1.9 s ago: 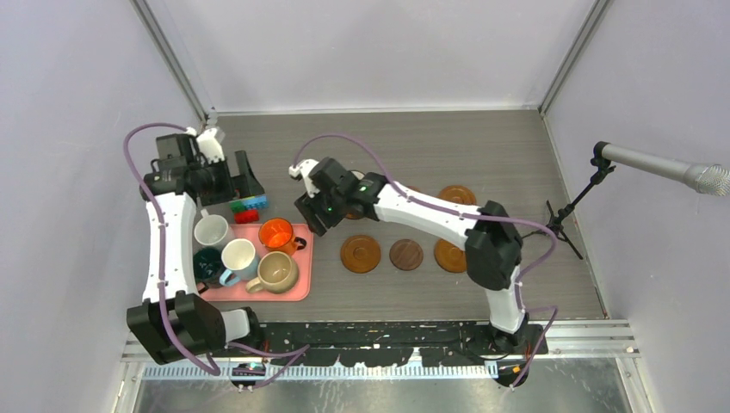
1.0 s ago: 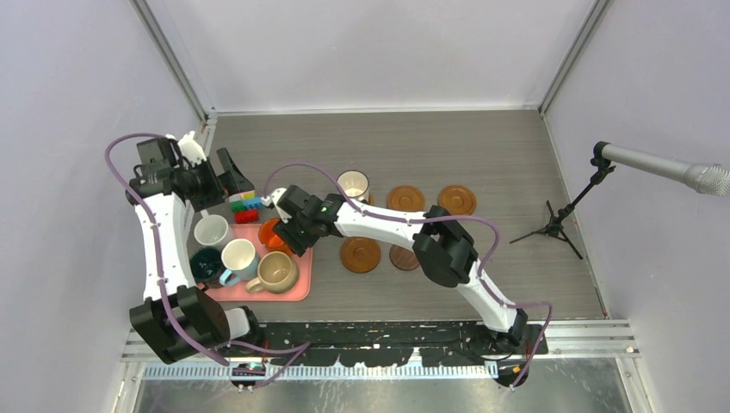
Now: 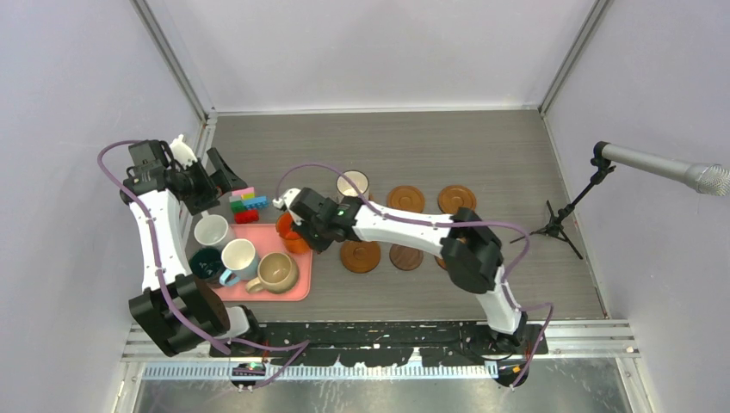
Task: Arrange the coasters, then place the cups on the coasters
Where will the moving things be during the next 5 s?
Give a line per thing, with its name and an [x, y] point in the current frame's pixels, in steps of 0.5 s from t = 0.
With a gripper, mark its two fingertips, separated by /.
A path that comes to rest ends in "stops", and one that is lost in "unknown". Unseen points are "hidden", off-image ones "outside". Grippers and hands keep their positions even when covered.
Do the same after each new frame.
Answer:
orange mug: [293, 234] [332, 225] [357, 229] [356, 239] [357, 244] stops
robot's left gripper: [219, 202]/[245, 184] [214, 205]/[240, 187] [207, 208]/[235, 190] [206, 208]/[234, 190] [205, 209]/[234, 190] [205, 209]/[234, 190] [205, 209]/[234, 192] [198, 207]/[231, 198] [186, 234]/[217, 219] [191, 221]/[218, 207] [227, 210]/[250, 202]
robot's right gripper: [312, 246]/[315, 242] [351, 241]/[355, 237] [371, 246]/[375, 243] [368, 257]/[372, 254] [370, 260]/[374, 257] [371, 263]/[376, 260] [360, 271]/[381, 256] [364, 248]/[388, 230] [375, 228]/[398, 214] [366, 230]/[388, 216] [364, 231]/[385, 217]

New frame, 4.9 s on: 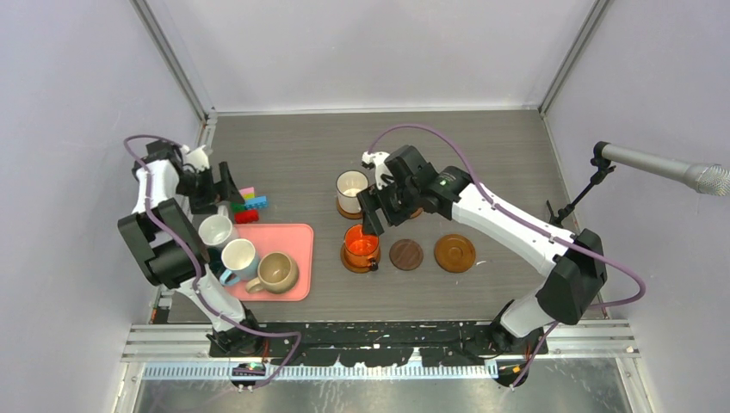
plain white mug: [217, 232] [228, 234] [228, 234] [228, 234] [228, 234] [228, 234] [226, 233] [240, 236] [259, 242] stops
robot's left gripper: [221, 210]/[245, 201] [258, 220]/[281, 218] [236, 202]/[261, 200] [213, 201]/[237, 193] [213, 202]/[237, 194] stops
robot's right gripper: [365, 232]/[386, 218] [358, 225]/[379, 210] [323, 213]/[339, 195] [282, 236]/[290, 214] [270, 241]/[275, 222] [258, 239]/[262, 223] [255, 237]/[256, 231] [269, 239]/[269, 237] [294, 242]/[294, 239] [292, 244]/[294, 228] [291, 249]/[292, 235]

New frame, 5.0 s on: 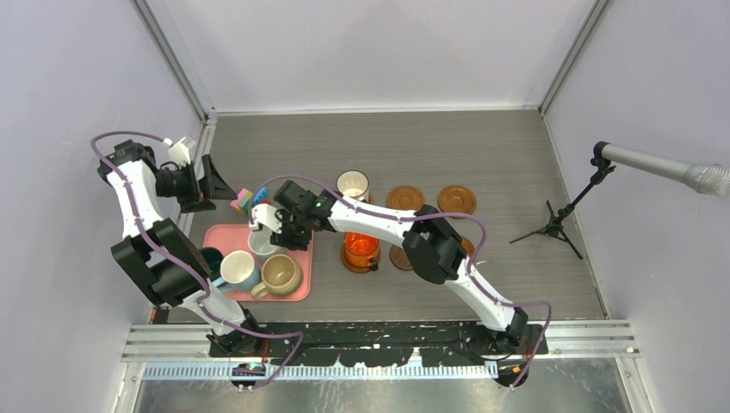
plain white mug: [263, 243] [266, 235] [270, 217] [317, 161] [389, 153] [407, 182] [406, 186] [406, 189] stops
robot's left gripper: [216, 206]/[236, 195] [216, 206]/[237, 195] [217, 204]/[237, 192] [225, 194]/[251, 188] [234, 181]/[263, 179] [226, 178]/[257, 180] [223, 188]/[256, 190] [224, 190]/[256, 192] [223, 191]/[256, 192] [221, 192]/[254, 195] [246, 211]/[270, 229]
robot's right gripper: [291, 249]/[291, 235] [289, 247]/[289, 242] [295, 234]/[296, 230] [322, 174]/[326, 169] [416, 179]/[421, 176] [422, 200]/[426, 197] [419, 203]/[423, 201] [417, 208]/[422, 206] [414, 210]/[418, 208] [408, 212]/[426, 203] [408, 207]/[432, 195]

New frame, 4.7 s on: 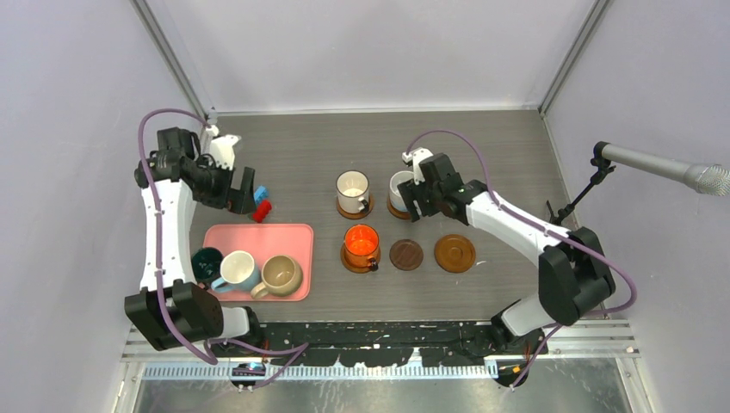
tan mug: [279, 275] [279, 275] [279, 275] hidden [276, 272] [271, 261] [262, 249] stops
robot's left gripper: [226, 200]/[256, 208] [276, 232]/[289, 264] [302, 257]/[293, 296] [305, 265]/[285, 298] [309, 253]/[291, 285] [304, 223]/[297, 256] [279, 200]/[281, 232] [245, 169]/[265, 194] [209, 178]/[242, 187] [208, 184]/[242, 187] [208, 187]/[242, 190]
robot's right gripper: [410, 211]/[432, 200] [409, 207]/[432, 195] [413, 205]/[437, 193] [418, 204]/[442, 193] [418, 204]/[442, 193] [419, 204]/[443, 193] [420, 205]/[444, 193] [386, 181]/[409, 169] [293, 243]/[316, 224] [262, 272]/[287, 254] [261, 267]/[287, 251]

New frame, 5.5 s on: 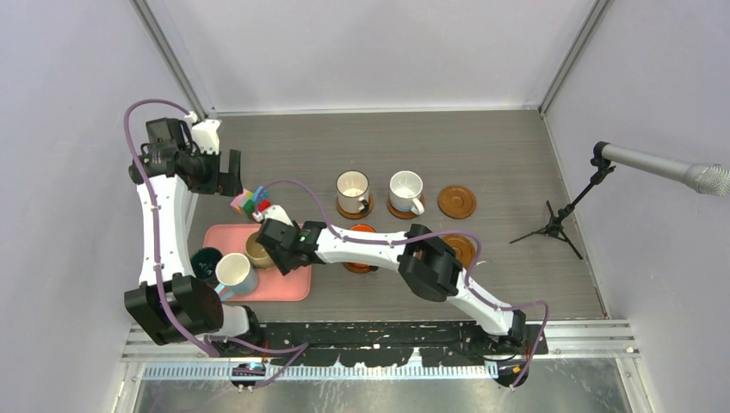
tan mug: [262, 249] [261, 249] [259, 247] [258, 244] [267, 241] [280, 212] [364, 191] [412, 224] [412, 236] [409, 240] [408, 241]
robot's right gripper: [285, 266]/[300, 255] [284, 267]/[294, 255] [278, 262]/[287, 250] [278, 261]/[283, 254] [288, 256]/[291, 250] [303, 228]/[307, 222] [382, 213]/[387, 208] [427, 246]/[433, 243] [423, 256]/[429, 253] [420, 261]/[425, 258] [419, 262]/[424, 259]

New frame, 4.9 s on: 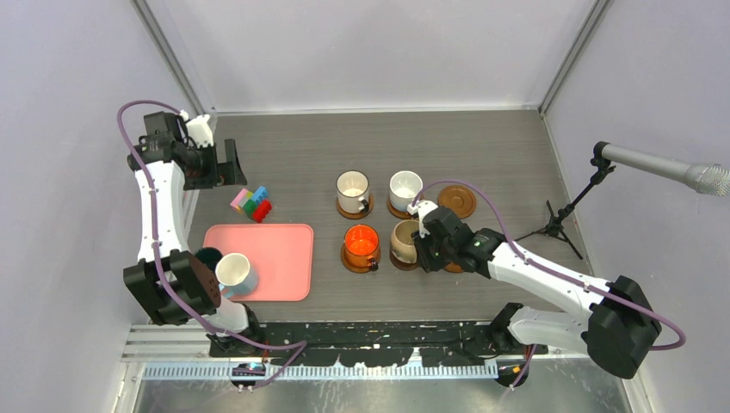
robot's left gripper: [213, 185]/[245, 181] [213, 186]/[245, 181] [213, 186]/[245, 181] [212, 184]/[245, 180] [212, 188]/[245, 185] [212, 188]/[245, 185] [213, 189]/[245, 188] [215, 201]/[246, 206] [185, 237]/[214, 251] [169, 280]/[194, 290] [180, 276]/[198, 284]
robot's right gripper: [419, 262]/[424, 259] [418, 263]/[423, 260] [415, 264]/[425, 259] [406, 260]/[430, 249] [411, 262]/[430, 243] [416, 267]/[434, 247] [424, 262]/[441, 243] [419, 261]/[436, 240] [402, 239]/[419, 217] [398, 239]/[415, 218] [396, 238]/[413, 218]

